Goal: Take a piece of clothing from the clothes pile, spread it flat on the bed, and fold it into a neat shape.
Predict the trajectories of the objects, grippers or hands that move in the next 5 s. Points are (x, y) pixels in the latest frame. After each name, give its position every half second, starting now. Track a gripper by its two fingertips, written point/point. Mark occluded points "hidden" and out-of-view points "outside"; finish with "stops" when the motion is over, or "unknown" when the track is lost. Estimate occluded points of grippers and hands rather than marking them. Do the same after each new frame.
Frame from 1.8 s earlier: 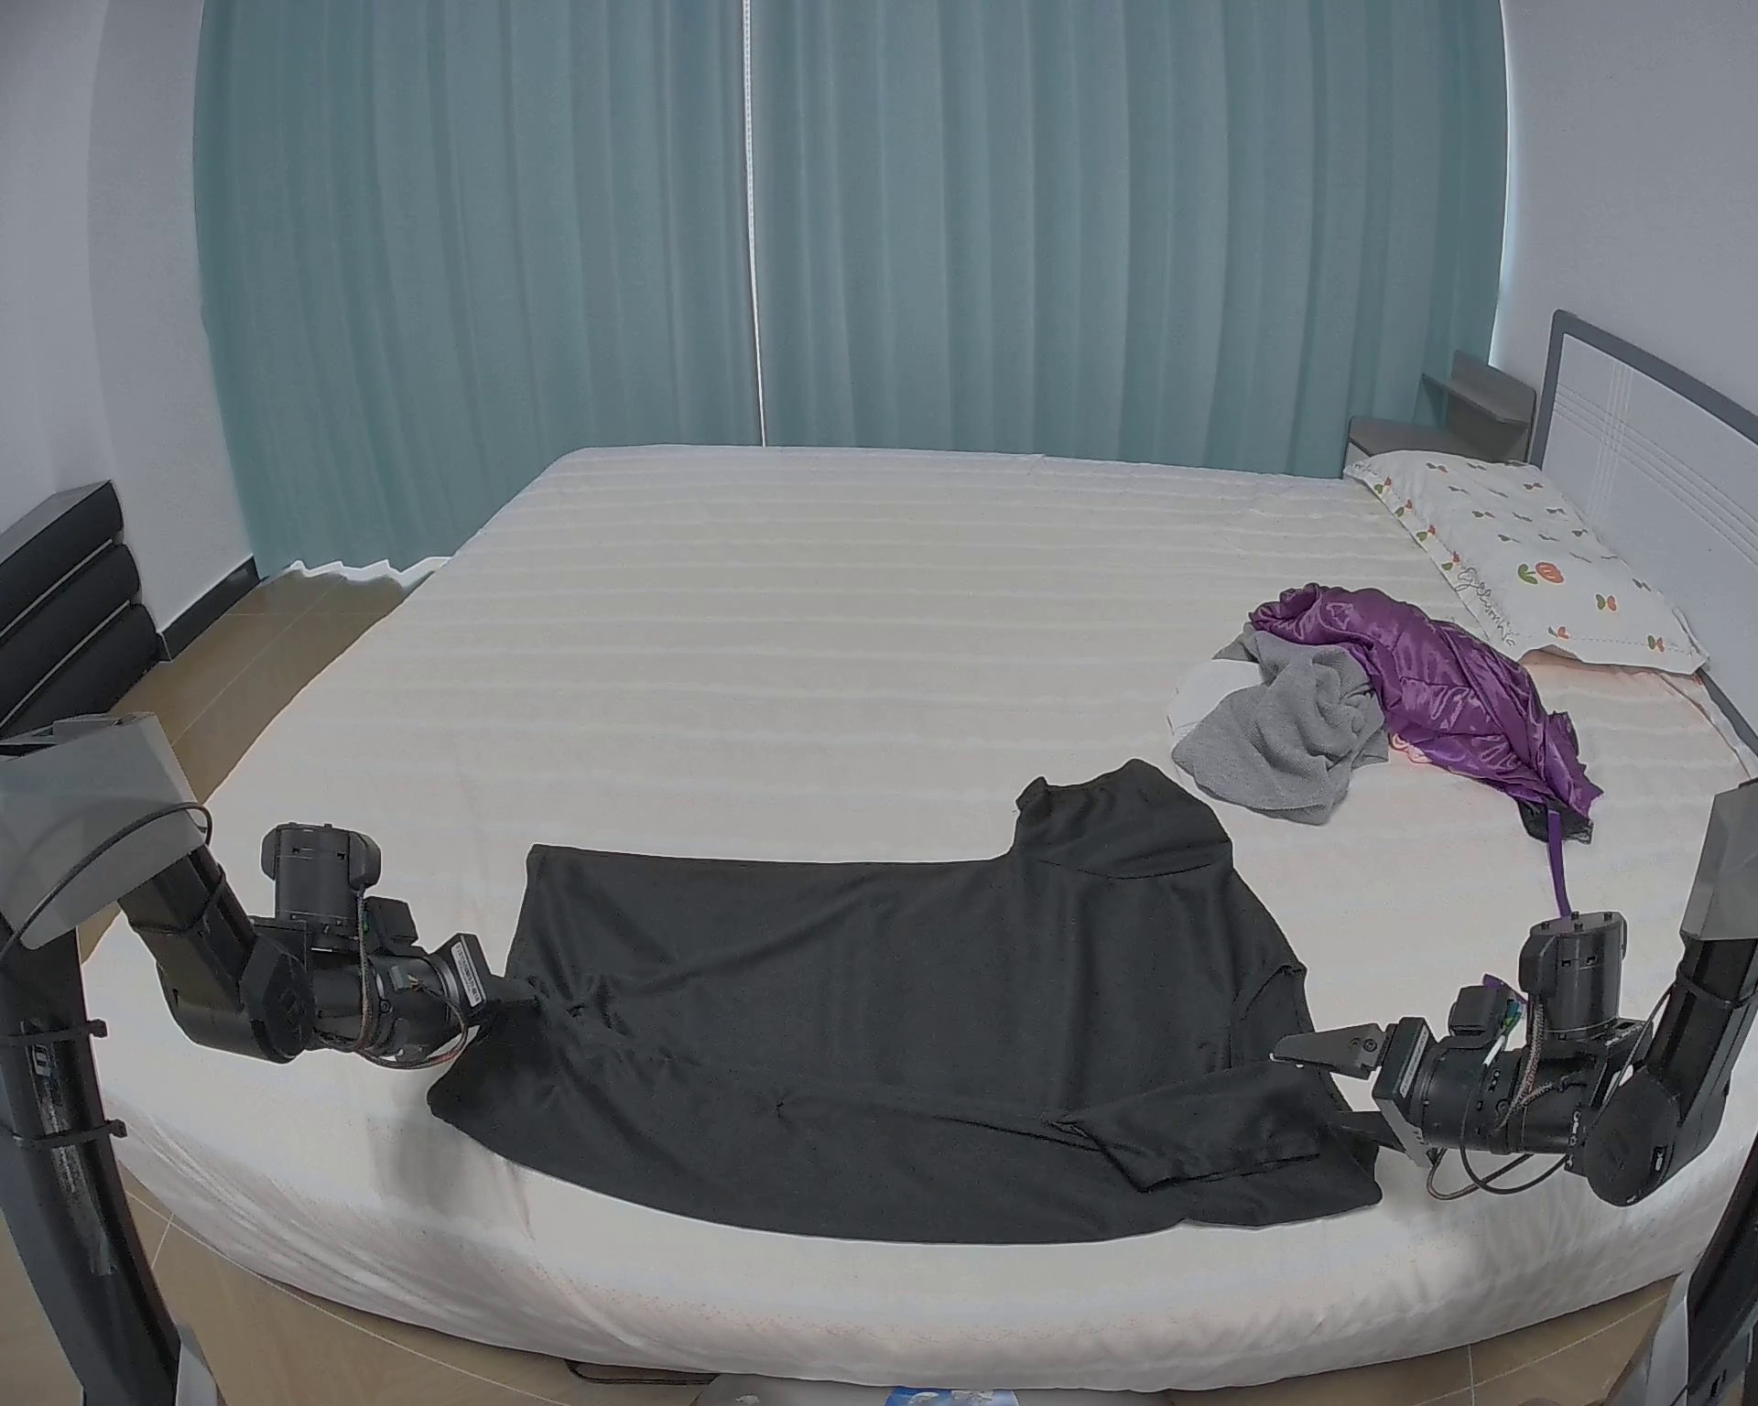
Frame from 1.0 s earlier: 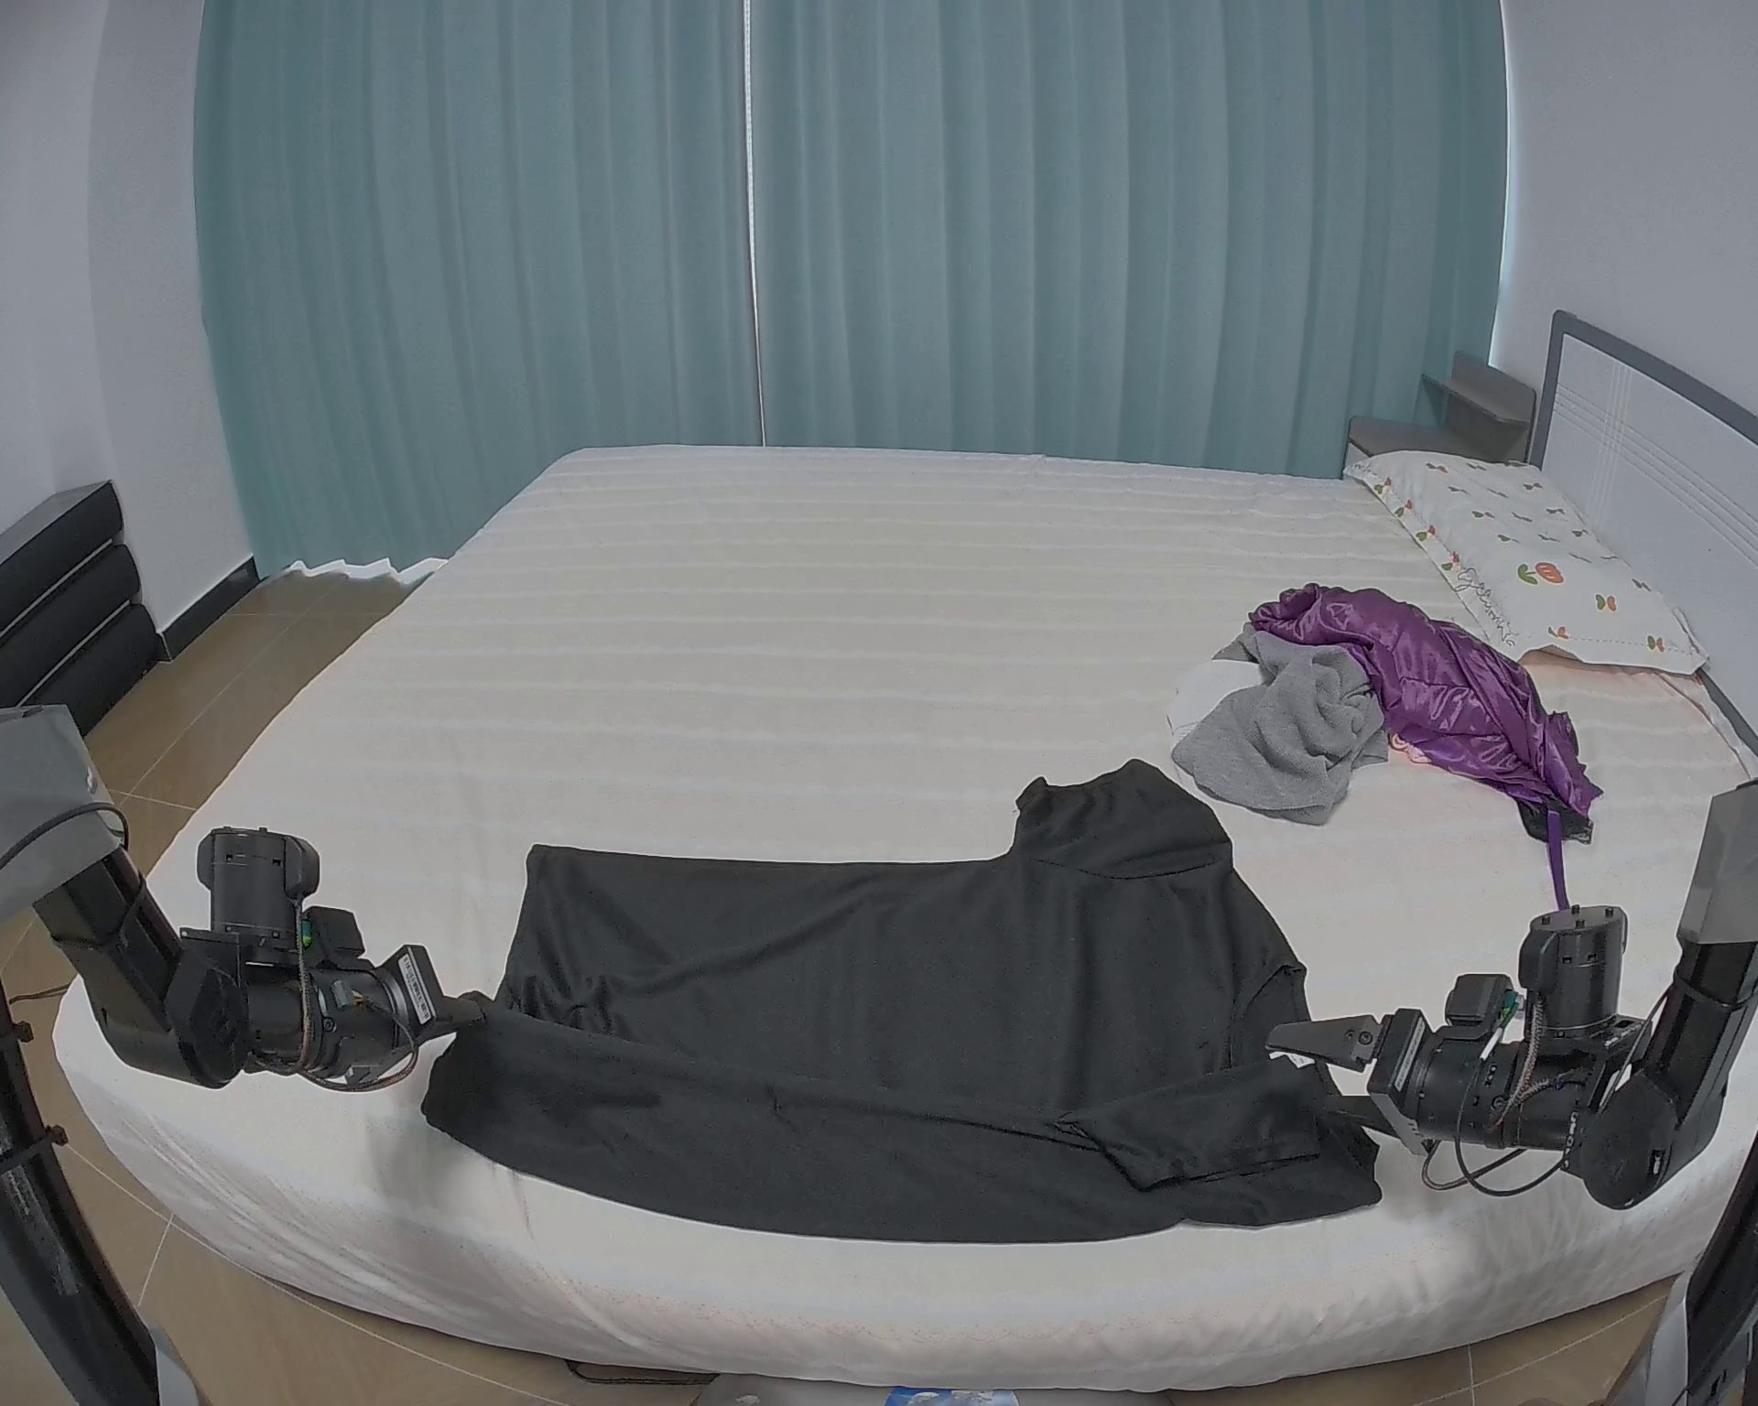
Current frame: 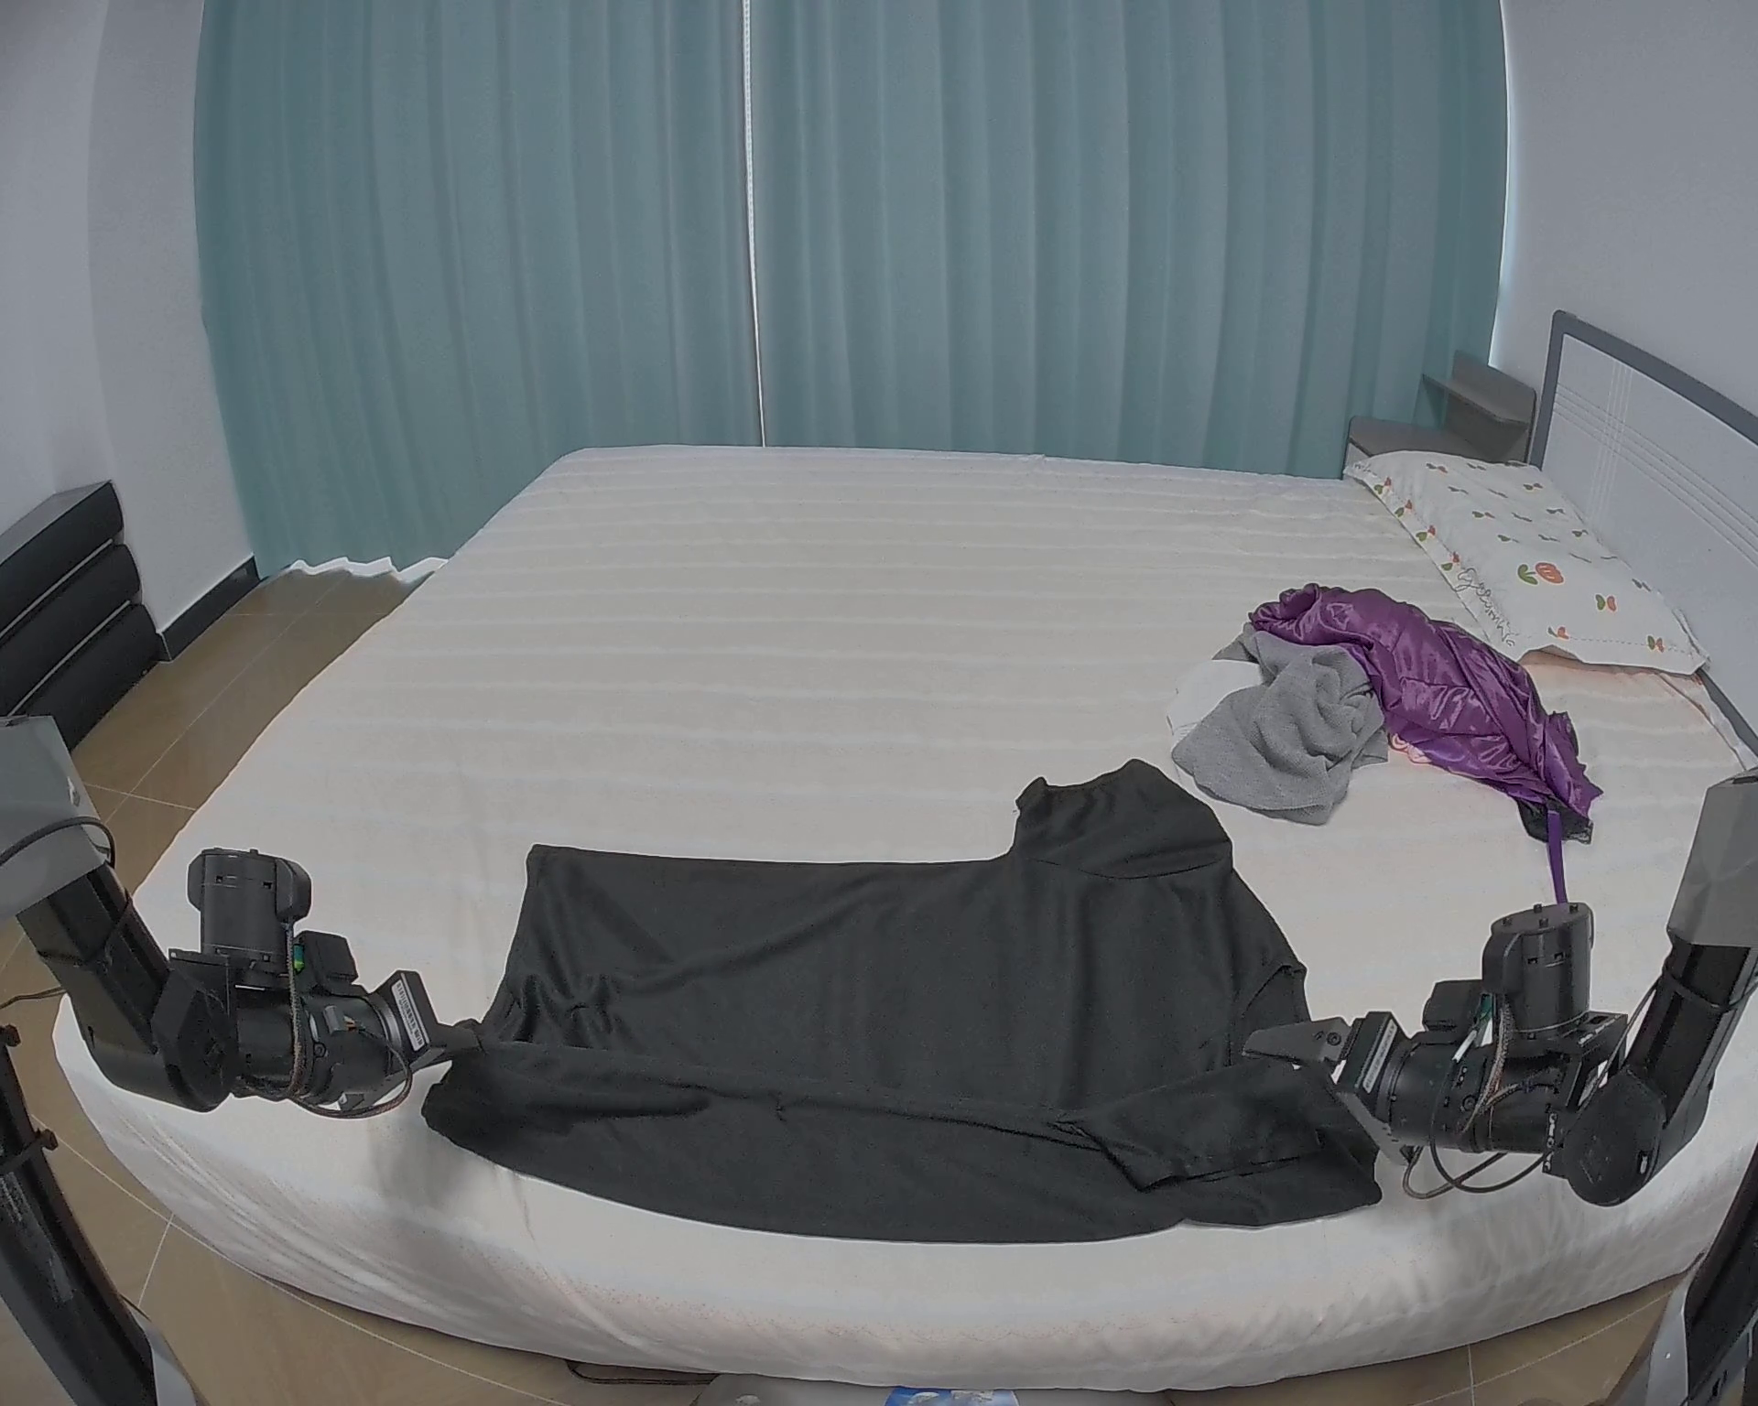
robot's right gripper: (1253, 1042)/(1316, 1111) (1187, 1082)/(1257, 1166) (1179, 1097)/(1253, 1178) (1191, 1119)/(1271, 1196) (1197, 1132)/(1252, 1185) (1229, 1144)/(1233, 1148) (1243, 1165)/(1248, 1169) (1211, 1140)/(1299, 1201) (1259, 1040)/(1339, 1095) (1235, 1040)/(1307, 1081) (1280, 1098)/(1286, 1101)

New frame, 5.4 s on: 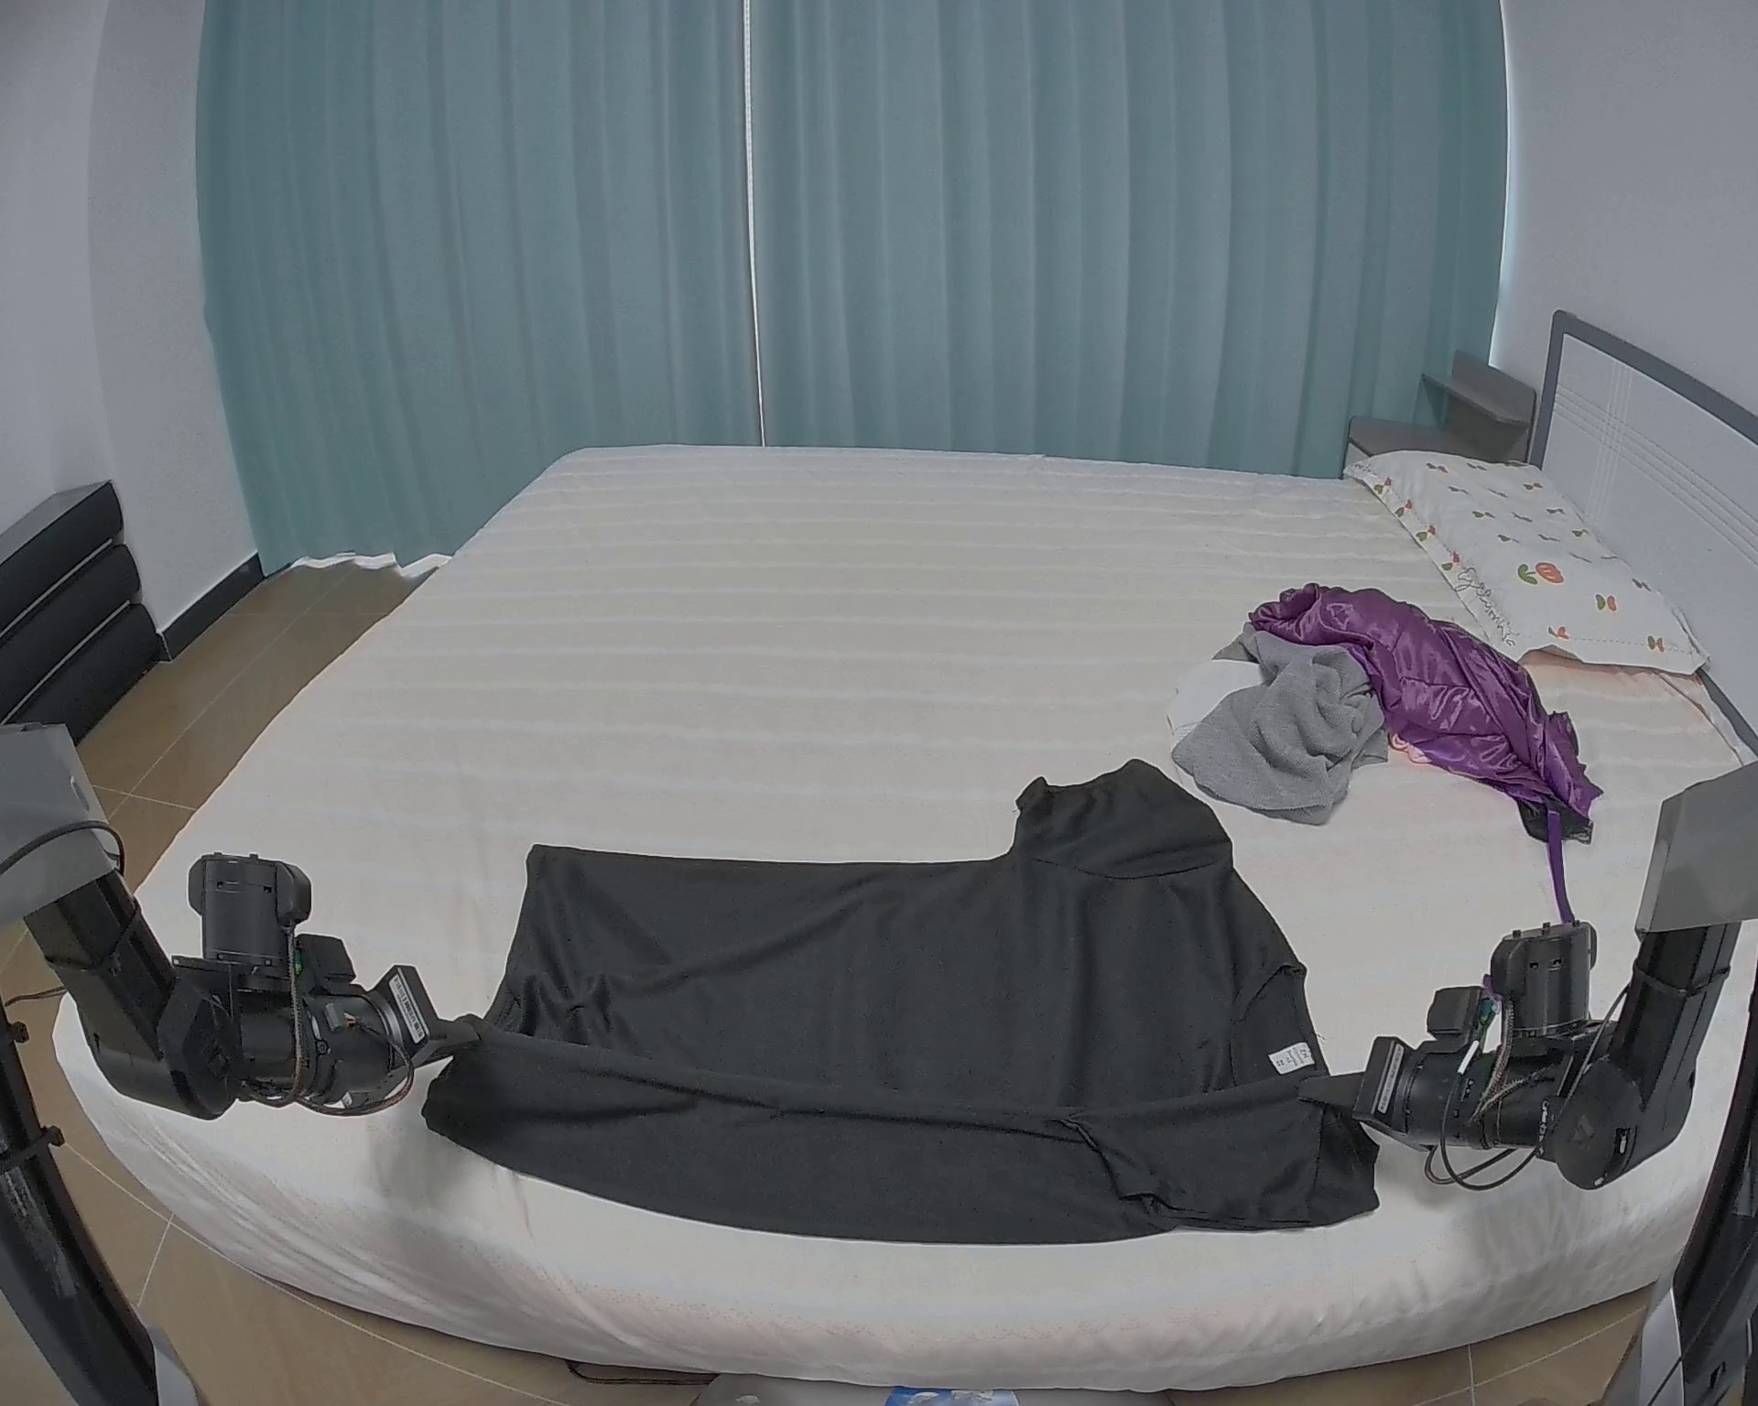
robot's left gripper: (468, 1037)/(472, 1034) (451, 1042)/(455, 1038) (427, 1067)/(431, 1063) (409, 1090)/(414, 1087) (384, 1089)/(388, 1086) (379, 1113)/(384, 1110) (376, 1129)/(380, 1125) (370, 1160)/(375, 1157) (362, 1129)/(367, 1127) (394, 1062)/(399, 1059) (425, 1043)/(430, 1040)
robot's right gripper: (1304, 1091)/(1308, 1093) (1348, 1055)/(1351, 1057) (1376, 1058)/(1379, 1061) (1385, 1054)/(1388, 1057) (1395, 1083)/(1398, 1085) (1412, 1092)/(1415, 1094) (1422, 1092)/(1425, 1094) (1425, 1093)/(1428, 1095) (1422, 1102)/(1425, 1104) (1393, 1056)/(1396, 1058) (1352, 1022)/(1355, 1025)

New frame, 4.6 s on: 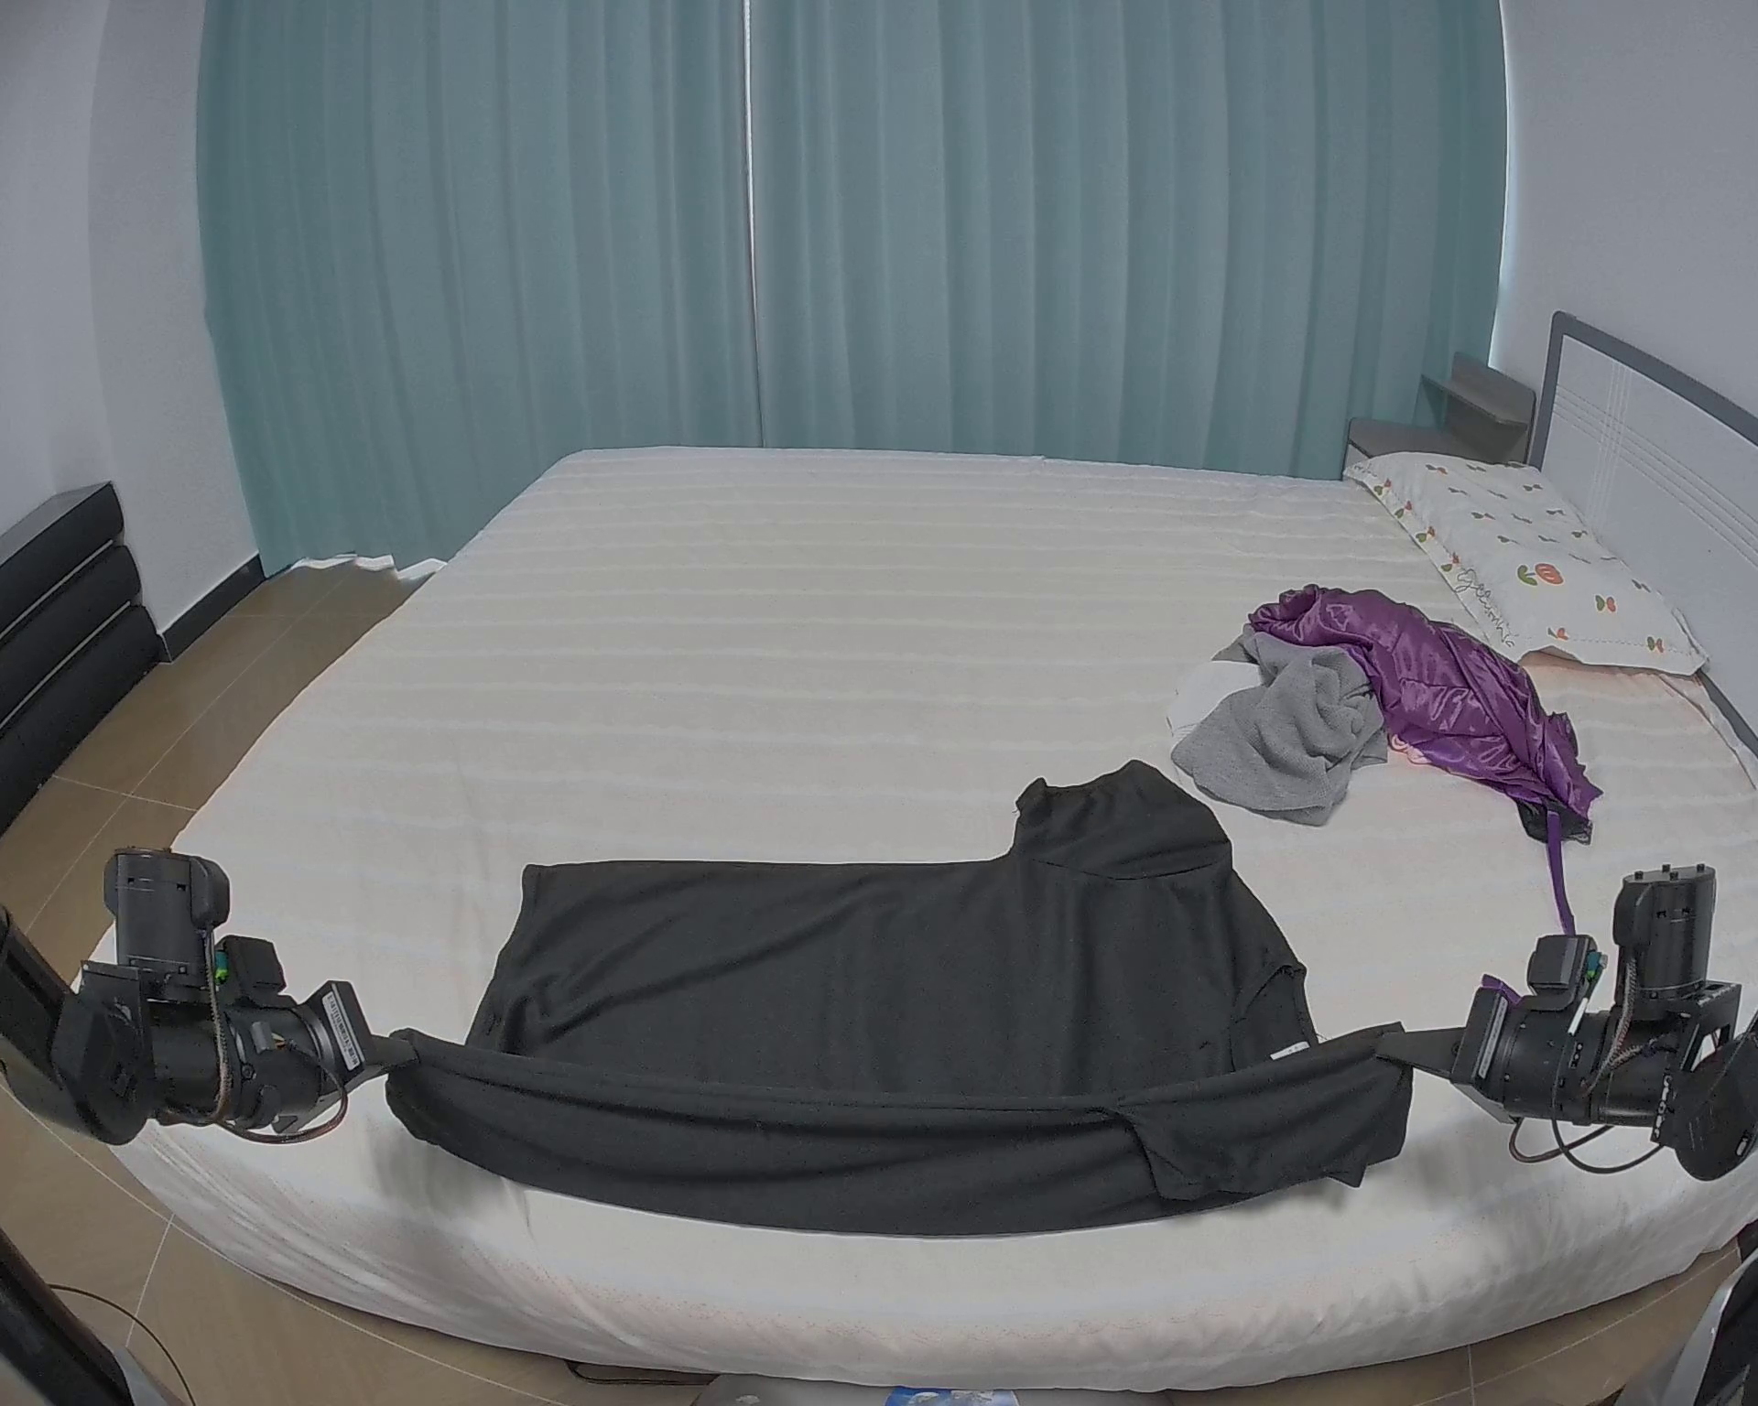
robot's left gripper: (404, 1055)/(409, 1052) (431, 1045)/(435, 1042) (467, 1054)/(472, 1051) (441, 1078)/(516, 1033) (422, 958)/(503, 886) (485, 864)/(560, 795) (518, 892)/(589, 826) (546, 864)/(559, 852) (529, 841)/(532, 837) (523, 844)/(526, 840) (524, 854)/(527, 850)
robot's right gripper: (1385, 1047)/(1389, 1050) (1342, 1021)/(1346, 1023) (1311, 1021)/(1315, 1023) (1276, 1006)/(1323, 1041) (1270, 921)/(1317, 1011) (1272, 912)/(1309, 1009) (1277, 943)/(1312, 1038) (1270, 953)/(1307, 1046) (1241, 909)/(1285, 997) (1177, 835)/(1243, 903) (1170, 769)/(1245, 824)

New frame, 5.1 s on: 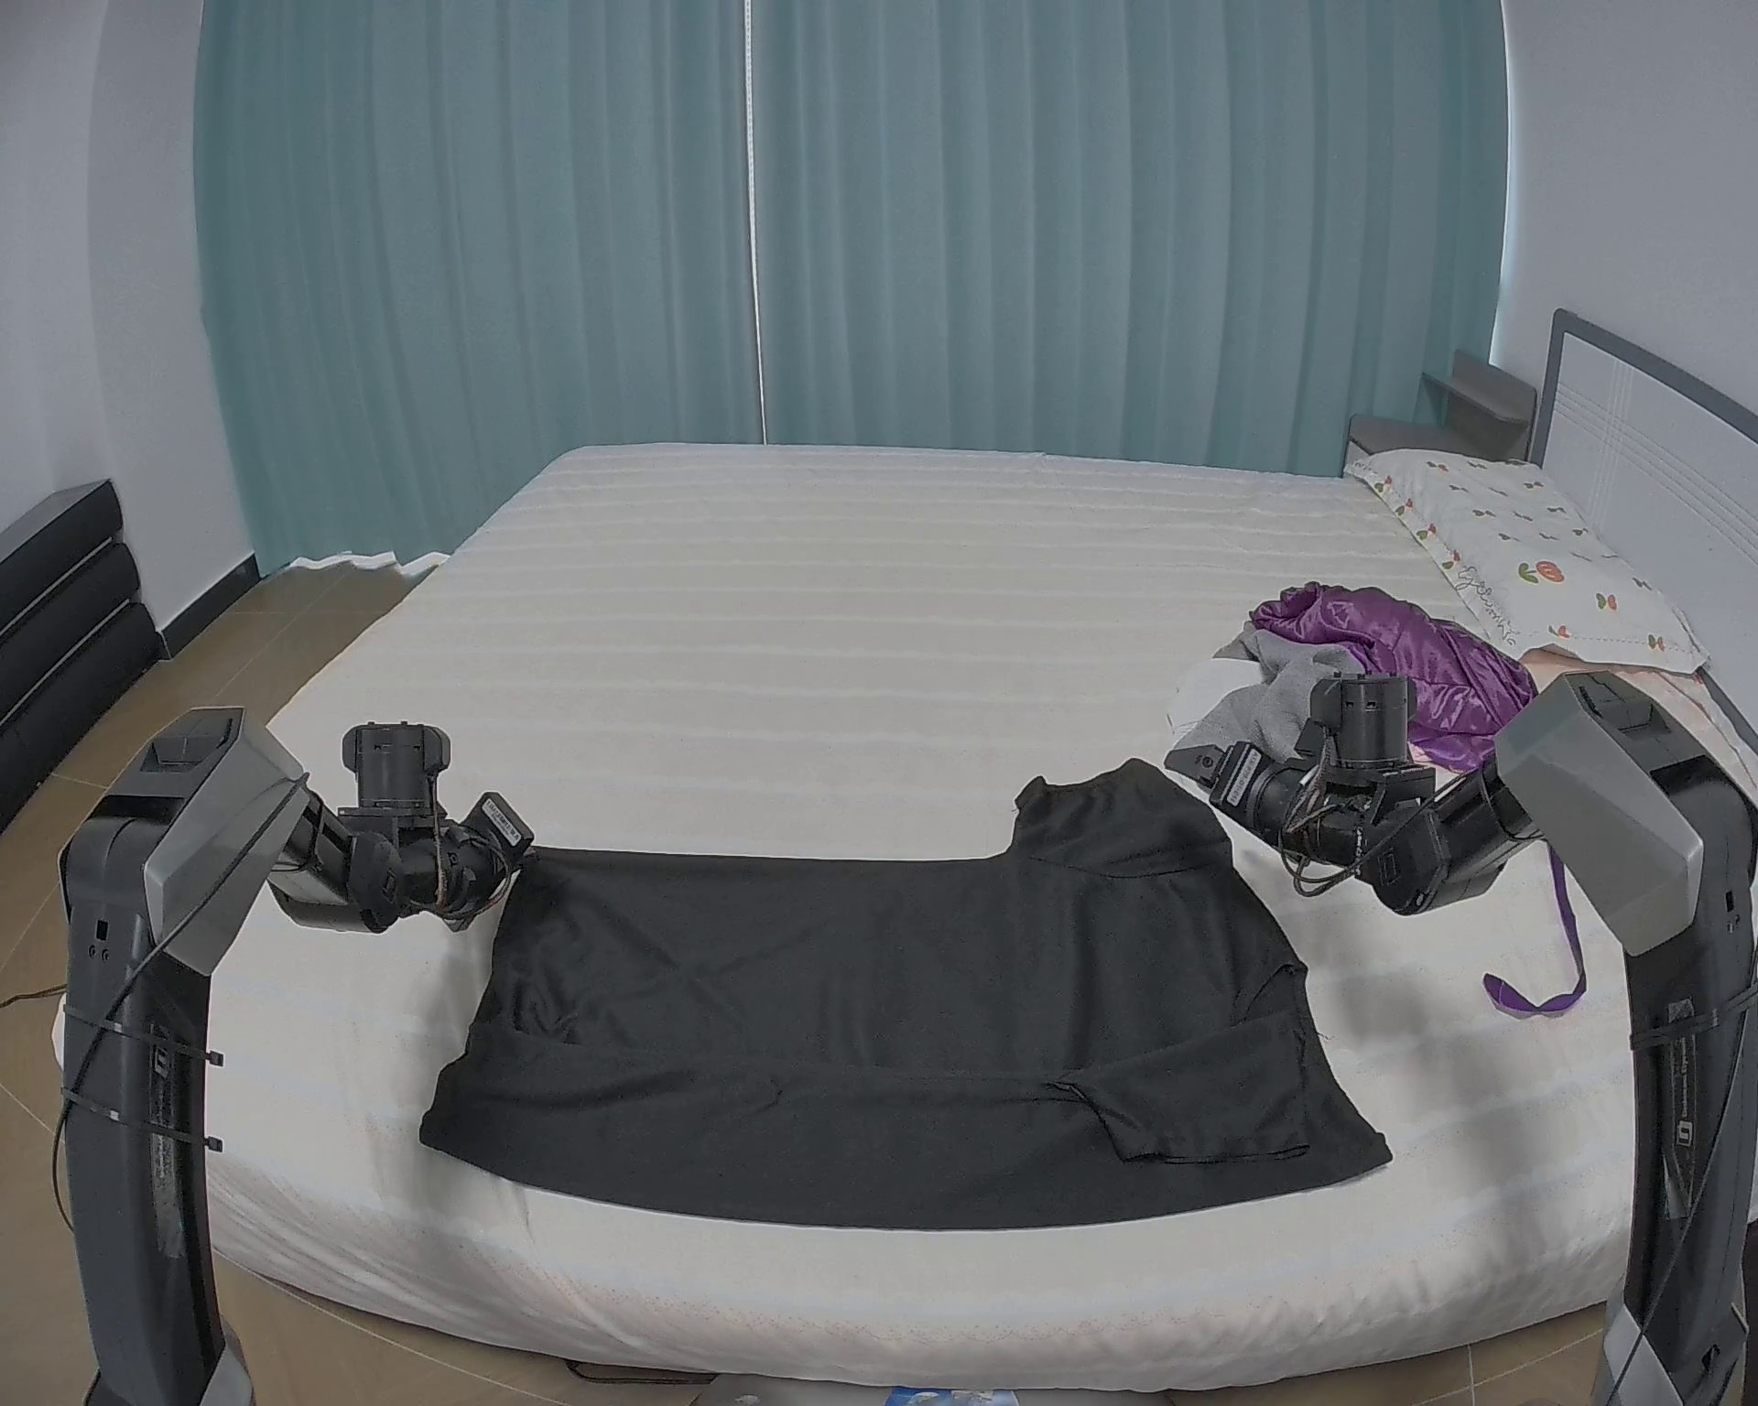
black T-shirt: (920, 1027) (920, 1027) (916, 1023) (913, 1020) (909, 1016) (909, 1032) (909, 1048) (909, 1067) (913, 1074) stops
robot's left gripper: (524, 855)/(527, 851) (524, 857)/(527, 853) (523, 852)/(526, 848) (508, 824)/(511, 820) (502, 829)/(505, 824) (495, 853)/(499, 848) (480, 882)/(484, 878) (467, 923)/(471, 919) (462, 980)/(466, 975) (440, 1028)/(499, 966) (442, 986)/(491, 887)
robot's right gripper: (1175, 765)/(1250, 819) (1176, 786)/(1231, 821) (1210, 792)/(1214, 795) (1229, 761)/(1232, 764) (1240, 792)/(1244, 795) (1254, 825)/(1258, 828) (1267, 858)/(1271, 861) (1282, 905)/(1286, 909) (1285, 973)/(1289, 976) (1256, 951)/(1300, 988) (1218, 885)/(1283, 944)

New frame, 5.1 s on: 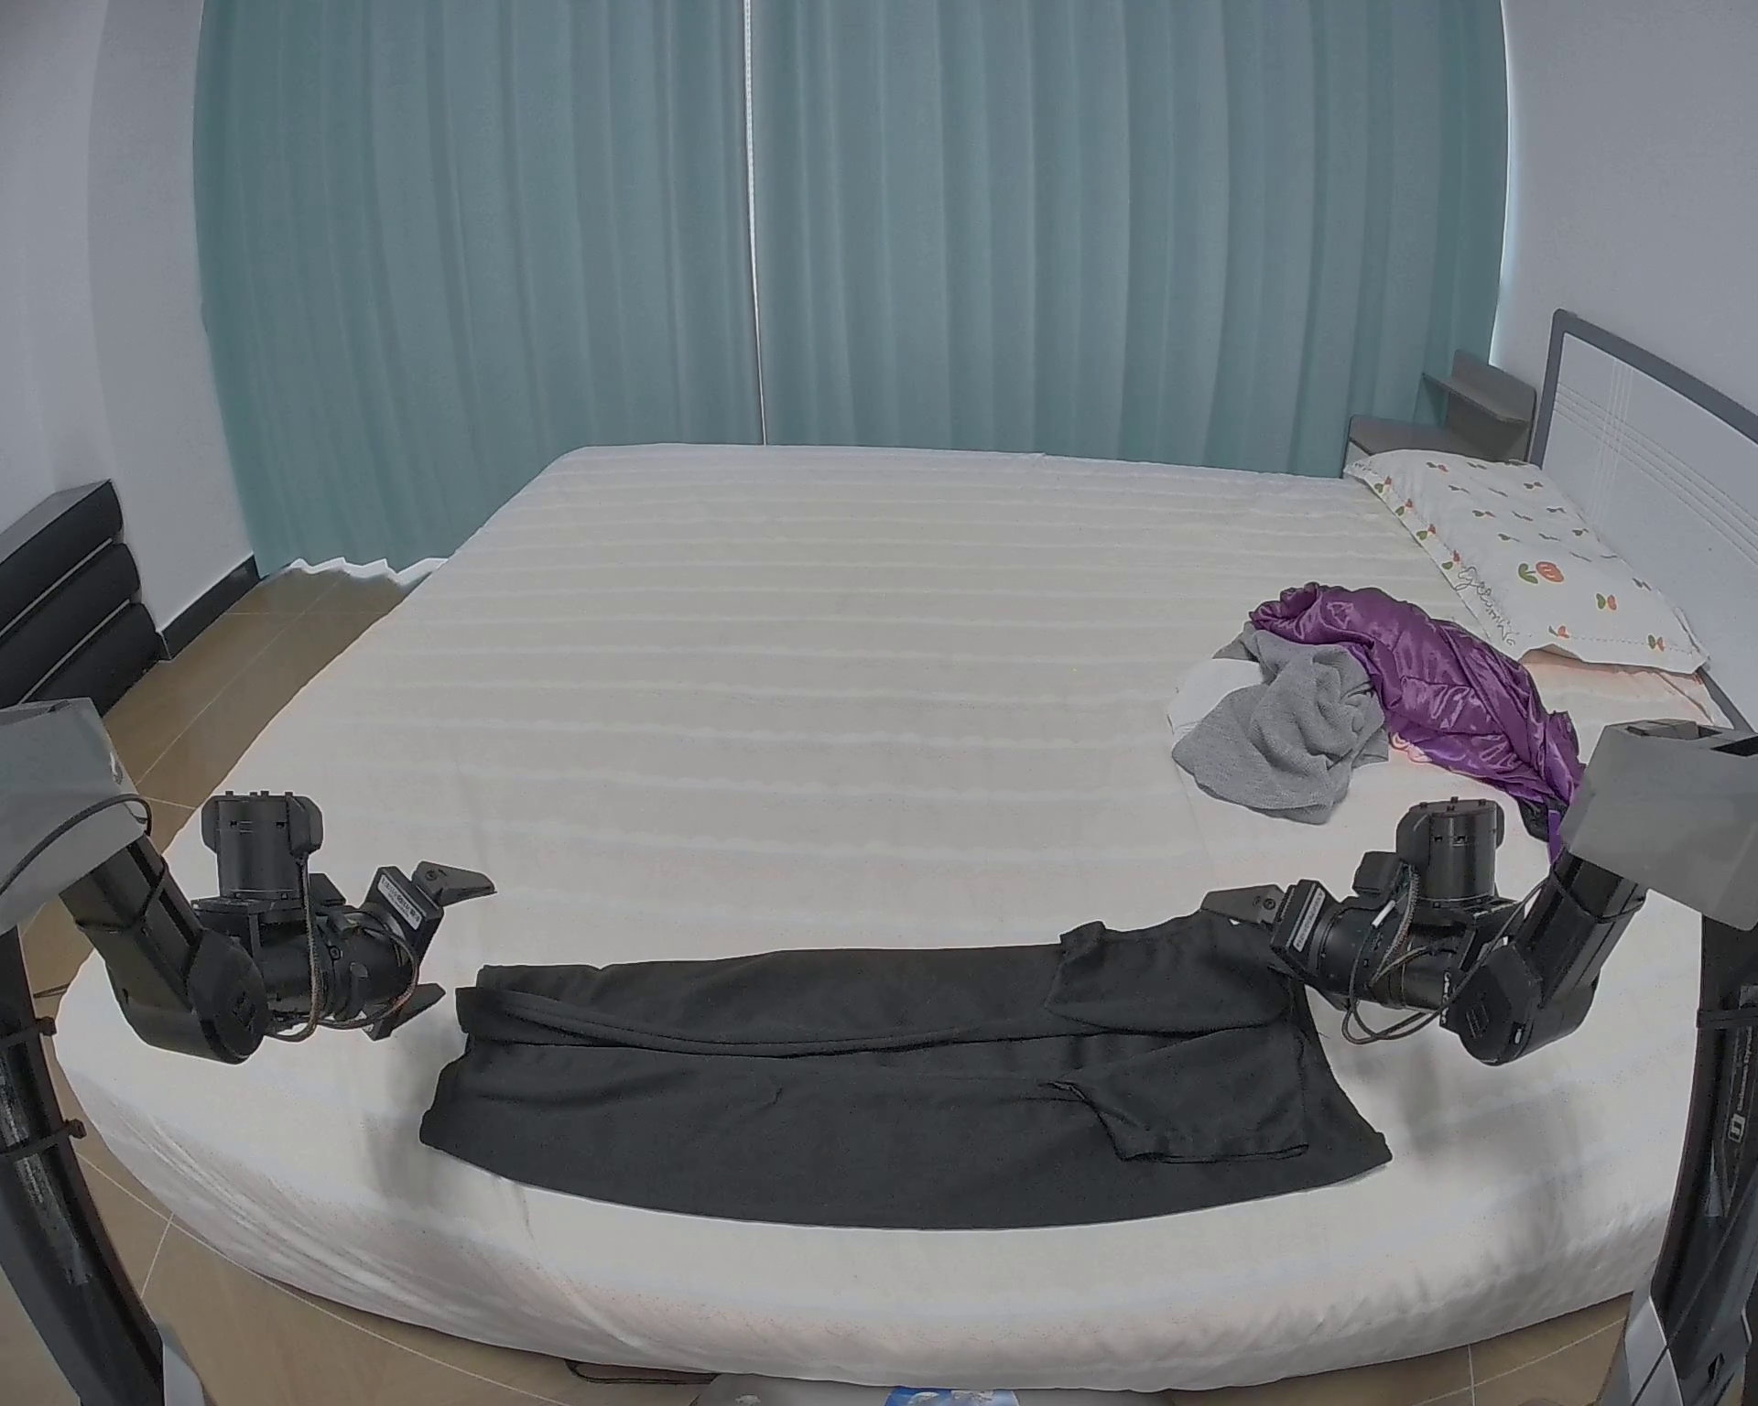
robot's left gripper: (440, 985)/(489, 885) (439, 974)/(488, 876) (468, 929)/(521, 840) (505, 931)/(565, 834) (517, 1043)/(597, 964) (490, 1012)/(572, 934) (470, 980)/(547, 906) (486, 975)/(529, 934) (476, 947)/(480, 942) (480, 927)/(483, 922) (482, 929)/(485, 924)
robot's right gripper: (1211, 903)/(1275, 960) (1248, 965)/(1251, 968) (1237, 916)/(1288, 993) (1266, 891)/(1307, 980) (1255, 914)/(1298, 1003) (1254, 915)/(1298, 1004) (1252, 917)/(1296, 1005) (1253, 916)/(1296, 1004) (1264, 903)/(1306, 991) (1282, 878)/(1322, 964) (1261, 891)/(1310, 968)

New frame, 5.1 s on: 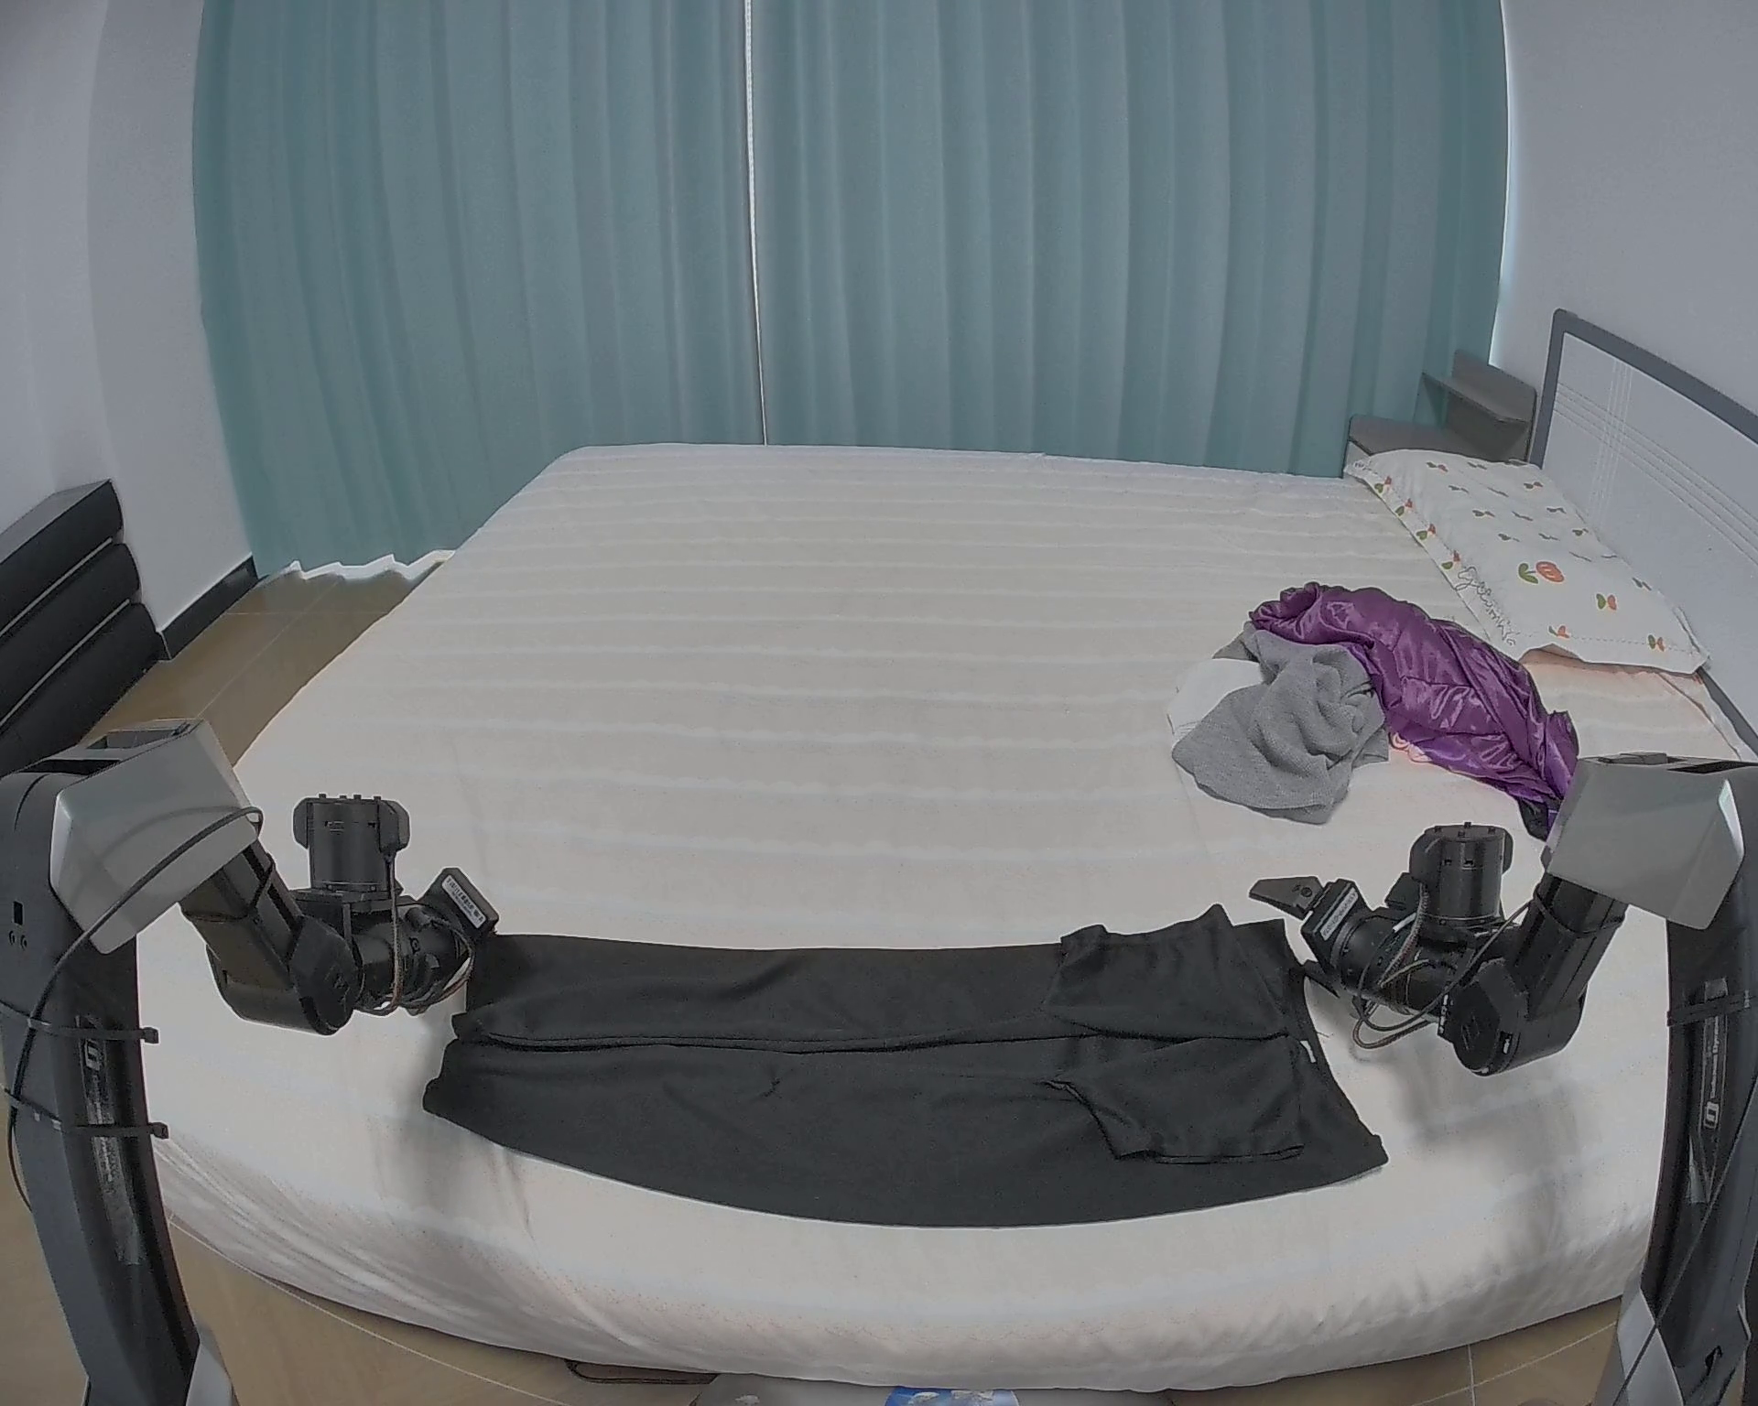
black T-shirt: (915, 1068) (915, 1068) (915, 1068) (915, 1067) (917, 1063) (915, 1062) (917, 1046) (920, 1030) stops
robot's left gripper: (482, 929)/(486, 925) (484, 927)/(488, 922) (486, 926)/(490, 921) (487, 925)/(490, 921) (487, 924)/(491, 920) (476, 933)/(504, 900) (441, 981)/(501, 896) (428, 1047)/(490, 959) (435, 1087)/(506, 1009) (474, 1068)/(479, 1063) (457, 1102)/(461, 1098)
robot's right gripper: (1256, 893)/(1305, 969) (1287, 924)/(1289, 928) (1284, 917)/(1295, 934) (1263, 910)/(1292, 952) (1297, 917)/(1299, 921) (1281, 897)/(1311, 944) (1301, 878)/(1340, 966) (1319, 923)/(1356, 1013) (1314, 943)/(1354, 1033) (1310, 970)/(1356, 1054) (1315, 1016)/(1366, 1096)

